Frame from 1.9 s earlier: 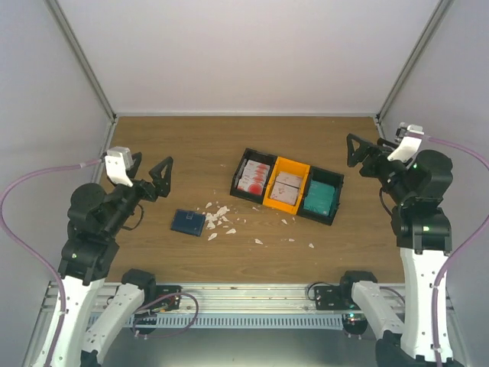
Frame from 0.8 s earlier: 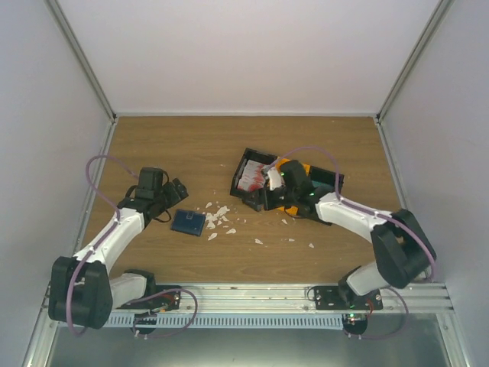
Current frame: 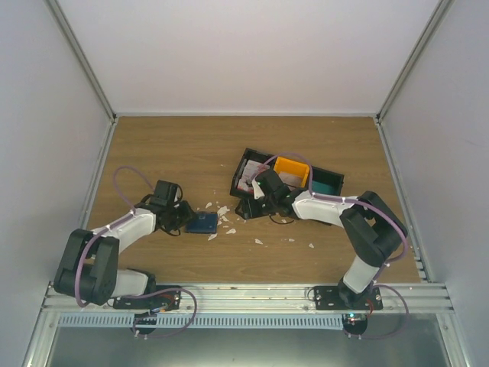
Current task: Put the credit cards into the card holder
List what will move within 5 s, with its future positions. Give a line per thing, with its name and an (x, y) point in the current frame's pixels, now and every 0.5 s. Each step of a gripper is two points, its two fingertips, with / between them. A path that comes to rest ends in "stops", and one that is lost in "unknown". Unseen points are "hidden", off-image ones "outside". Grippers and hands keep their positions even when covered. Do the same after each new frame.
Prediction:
dark blue card holder: (202, 223) (223, 229) (223, 231) (224, 231) (226, 222) (231, 188) (237, 184) (239, 178) (239, 174) (237, 171) (250, 164)
robot's left gripper: (187, 220)/(195, 215) (210, 219)/(217, 217) (206, 214)/(219, 209) (204, 235)/(217, 227) (218, 221)/(220, 220) (224, 183)/(225, 184) (233, 186)/(234, 188) (236, 181)/(237, 183) (233, 174)/(234, 176) (228, 167)/(238, 183) (205, 164)/(229, 195)
robot's right gripper: (236, 211)/(250, 208) (234, 221)/(242, 218) (235, 232)/(239, 230) (234, 233)/(237, 232) (238, 230)/(243, 229) (252, 175)/(266, 176) (252, 168)/(256, 180) (247, 170)/(252, 181) (246, 172)/(253, 179) (242, 174)/(243, 175) (260, 162)/(261, 163)

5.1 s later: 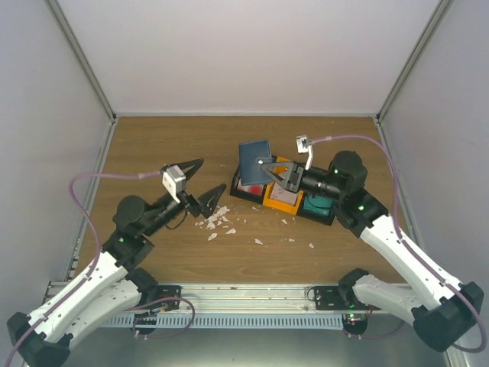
dark blue card holder: (255, 162) (244, 194) (238, 202) (236, 211) (234, 219) (233, 218) (233, 218) (234, 219) (234, 227) (225, 231) (221, 234)
robot's left gripper: (203, 160)/(225, 185) (233, 198)/(240, 202) (235, 208)/(236, 209) (231, 219)/(233, 219) (230, 224)/(231, 224) (229, 222)/(231, 222) (229, 222)/(231, 222) (230, 225)/(231, 225) (219, 227)/(232, 227) (193, 219)/(211, 214) (199, 220)/(212, 218)
robot's right gripper: (263, 167)/(264, 166) (251, 199)/(251, 198) (248, 204)/(252, 201) (241, 200)/(256, 196) (231, 216)/(247, 210) (252, 221)/(261, 219) (243, 217)/(258, 213) (246, 217)/(249, 216) (246, 218)/(247, 218) (236, 222)/(237, 222) (239, 222)/(239, 221)

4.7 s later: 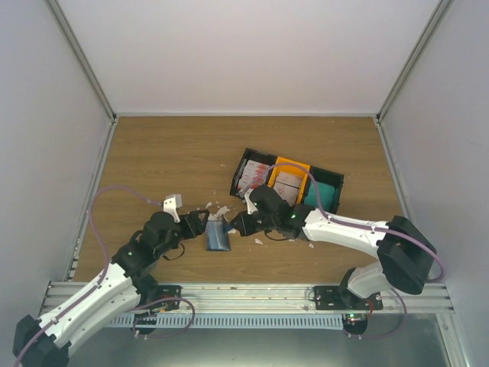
dark blue card holder: (219, 235) (224, 234) (228, 234) (229, 234) (229, 234) (230, 235) (234, 234) (234, 232) stops
robot's left gripper: (193, 216)/(208, 212) (203, 228)/(214, 226) (211, 235)/(217, 233) (218, 235)/(226, 233) (226, 232)/(233, 231) (237, 229)/(243, 228) (239, 229)/(244, 228) (222, 221)/(234, 220) (220, 231)/(232, 229) (228, 229)/(238, 228) (230, 225)/(239, 224)
robot's right gripper: (232, 223)/(233, 223) (250, 223)/(251, 223) (256, 225)/(256, 225) (256, 227)/(259, 226) (247, 216)/(257, 211) (240, 236)/(243, 234) (241, 241)/(243, 240) (240, 238)/(246, 236) (236, 236)/(244, 233) stops

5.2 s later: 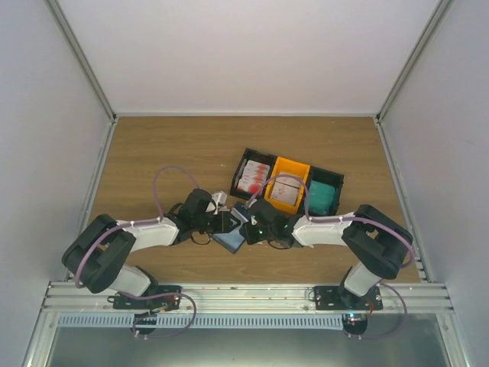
dark blue card holder: (235, 229) (236, 229) (241, 231) (241, 231) (245, 232) (248, 232) stops
robot's left gripper: (232, 223)/(240, 223) (222, 220)/(233, 218) (221, 234)/(232, 232) (228, 232)/(236, 231) (234, 229)/(242, 227) (243, 227)/(251, 225) (257, 226)/(265, 226) (260, 219)/(268, 219) (246, 212)/(255, 212) (223, 201)/(235, 200) (228, 231)/(235, 230)
robot's right gripper: (241, 231)/(246, 229) (242, 232)/(243, 232) (243, 236)/(244, 237) (241, 235)/(243, 236) (239, 233)/(249, 238) (247, 227)/(259, 232) (269, 219)/(285, 224) (275, 217)/(283, 218) (254, 224)/(259, 223) (266, 180)/(279, 178) (262, 201)/(272, 198)

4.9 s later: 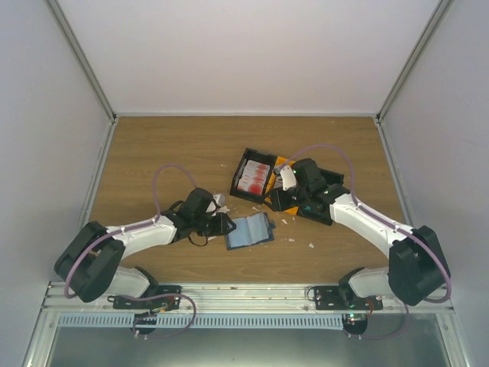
robot's left gripper: (228, 228)/(236, 227) (226, 231)/(232, 230) (222, 223)/(231, 223) (233, 204)/(242, 202) (232, 197)/(239, 195) (235, 197)/(242, 194) stops
robot's right gripper: (262, 200)/(272, 196) (266, 198)/(277, 196) (280, 175)/(291, 175) (281, 182)/(293, 180) (276, 187)/(284, 180) (277, 196)/(285, 187) (276, 196)/(282, 191) (276, 199)/(280, 195) (272, 204)/(278, 199) (272, 206)/(280, 199) (273, 206)/(277, 203)

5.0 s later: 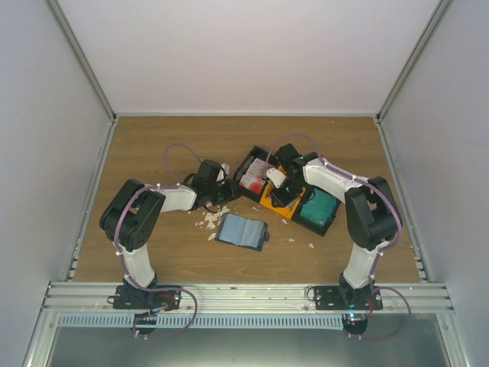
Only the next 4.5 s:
white card with pink pattern: (283, 197) (282, 197) (290, 179) (290, 172) (285, 174) (289, 177) (285, 174) (278, 170) (235, 189) (211, 213)
white card with pink pattern: hidden hidden (293, 172) (290, 172) (285, 174) (289, 177) (294, 178) (299, 178) (263, 204) (245, 237)
robot's left gripper: (238, 195)/(244, 192) (237, 194)/(244, 192) (236, 188)/(246, 184) (255, 183)/(265, 181) (275, 186)/(282, 184) (282, 182)/(282, 182) (282, 178)/(282, 178) (273, 173)/(273, 173) (231, 193)/(232, 192) (206, 217)/(207, 217)
robot's right gripper: (273, 206)/(277, 203) (277, 198)/(278, 198) (285, 182)/(286, 182) (291, 171)/(292, 171) (287, 172)/(287, 172) (292, 173)/(292, 174) (295, 176)/(296, 177) (300, 176)/(301, 176) (265, 201)/(266, 201) (242, 236)/(242, 236)

